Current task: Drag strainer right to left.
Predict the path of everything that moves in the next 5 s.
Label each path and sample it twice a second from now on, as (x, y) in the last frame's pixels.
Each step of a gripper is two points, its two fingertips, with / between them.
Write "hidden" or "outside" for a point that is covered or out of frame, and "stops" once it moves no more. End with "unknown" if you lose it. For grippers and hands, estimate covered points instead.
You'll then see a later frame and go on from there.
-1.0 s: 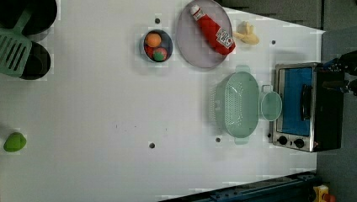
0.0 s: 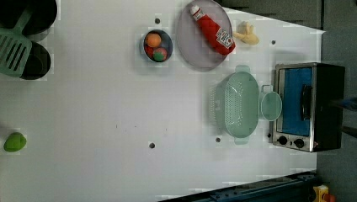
green strainer: (238, 105) (238, 105) (238, 105) (237, 105) (233, 106) (224, 108) (208, 107) (187, 111) (166, 111) (148, 107) (133, 105)
black robot gripper: (330, 103)/(341, 129) (257, 100)/(265, 124) (230, 99)/(234, 121) (226, 101)/(226, 125) (221, 102)/(221, 126) (209, 102)/(208, 128) (193, 100)/(191, 127) (167, 104)/(166, 132) (144, 103)/(143, 132) (126, 98)/(124, 128) (108, 103)/(112, 131)

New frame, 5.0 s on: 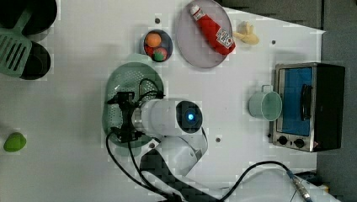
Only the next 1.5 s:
green strainer: (134, 105) (129, 112) stops
black robot gripper: (107, 102)/(111, 129) (121, 113)/(128, 141) (225, 84)/(231, 115) (300, 64)/(306, 96)

